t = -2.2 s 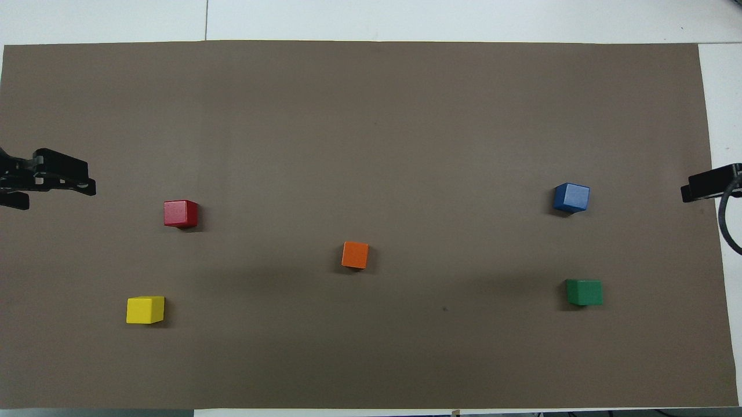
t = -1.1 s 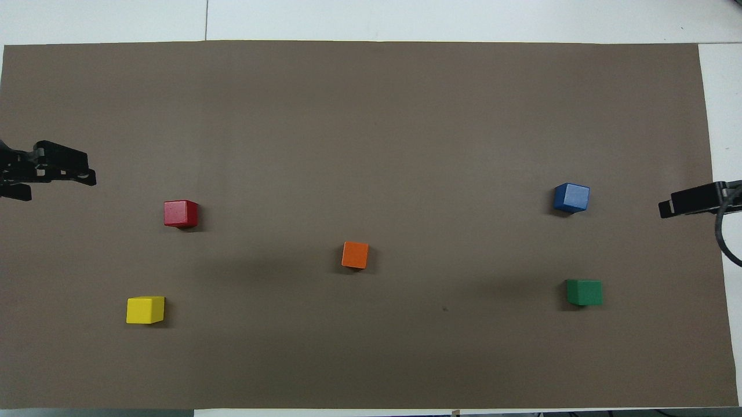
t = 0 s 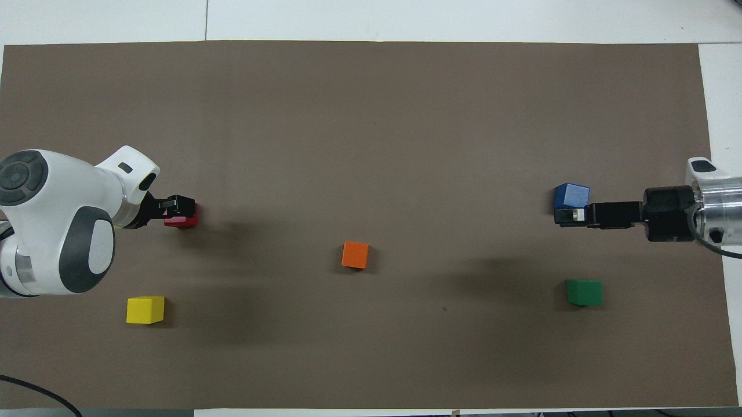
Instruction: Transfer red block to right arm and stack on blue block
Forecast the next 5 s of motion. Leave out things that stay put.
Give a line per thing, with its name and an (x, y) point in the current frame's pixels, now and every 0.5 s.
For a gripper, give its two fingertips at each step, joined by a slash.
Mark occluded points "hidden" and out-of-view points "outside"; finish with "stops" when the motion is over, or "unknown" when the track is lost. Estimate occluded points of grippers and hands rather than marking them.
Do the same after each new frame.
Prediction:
red block: (181, 214) (181, 214) (181, 214) (182, 219) (224, 242) (295, 259) (331, 257) (345, 274) (349, 284) stops
robot's left gripper: (190, 210)/(148, 217) (195, 211)/(154, 218) (191, 215)/(169, 218) (191, 200)/(166, 211) (248, 229)/(226, 257) (327, 248)/(318, 285) (337, 235)/(340, 272) (355, 266)/(358, 302) stops
robot's right gripper: (538, 220)/(540, 215) (474, 239)/(495, 233) (441, 247)/(481, 237) (403, 245)/(445, 234) (375, 248)/(417, 238) (350, 253)/(391, 246) (335, 259)/(378, 253) (324, 265)/(368, 261) (315, 274)/(357, 272) (317, 274)/(354, 270) (324, 274)/(350, 270)

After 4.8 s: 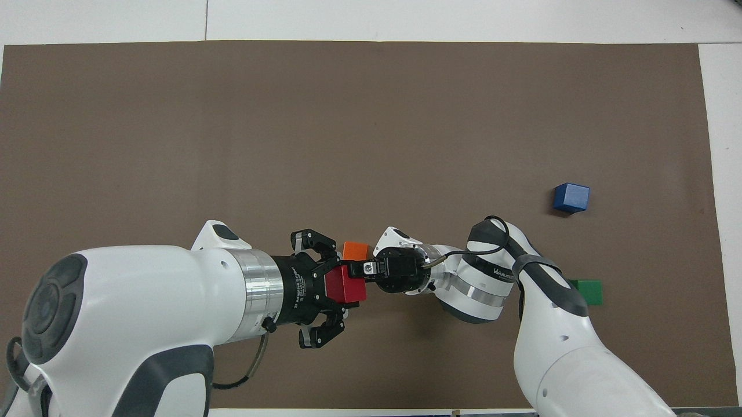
red block: (345, 284) (345, 285) (345, 280) (364, 245) (390, 209) (402, 203) (421, 200) (480, 199) (540, 191) (571, 182) (583, 184)
robot's left gripper: (349, 265)/(353, 300) (348, 259)/(354, 312) (329, 255)/(335, 318) (252, 234)/(247, 297) (156, 219)/(123, 268) (100, 218)/(40, 244) (97, 184)/(37, 204) (117, 181)/(56, 199) (114, 187)/(52, 202) (114, 190)/(53, 197) (107, 180)/(44, 186)
robot's right gripper: (324, 273)/(350, 269) (322, 276)/(347, 270) (328, 269)/(353, 262) (354, 232)/(372, 221) (377, 206)/(386, 192) (394, 196)/(389, 182) (428, 195)/(411, 184) (496, 193)/(470, 187) (559, 181)/(528, 179) (596, 167)/(565, 167) (597, 174)/(568, 173)

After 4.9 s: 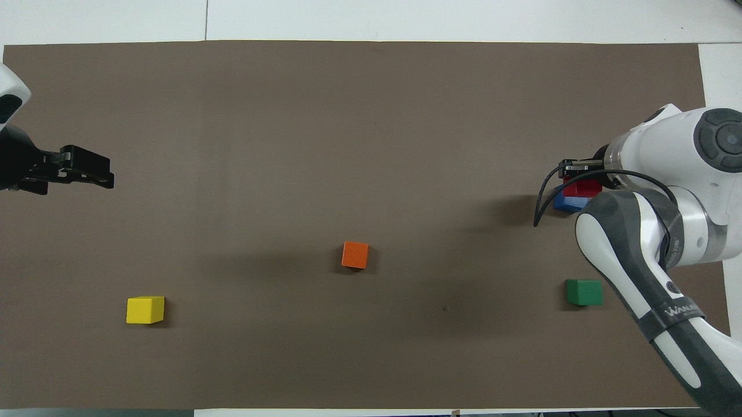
robot's right gripper: (597, 172)/(568, 171) (599, 178)/(572, 176) (595, 182)/(568, 181) (598, 183)/(571, 181) (596, 183)/(570, 179) (599, 186)/(562, 181) (611, 179)/(567, 173) (652, 150)/(600, 149) (701, 179)/(638, 179) (740, 181)/(671, 186) outside/(682, 194)

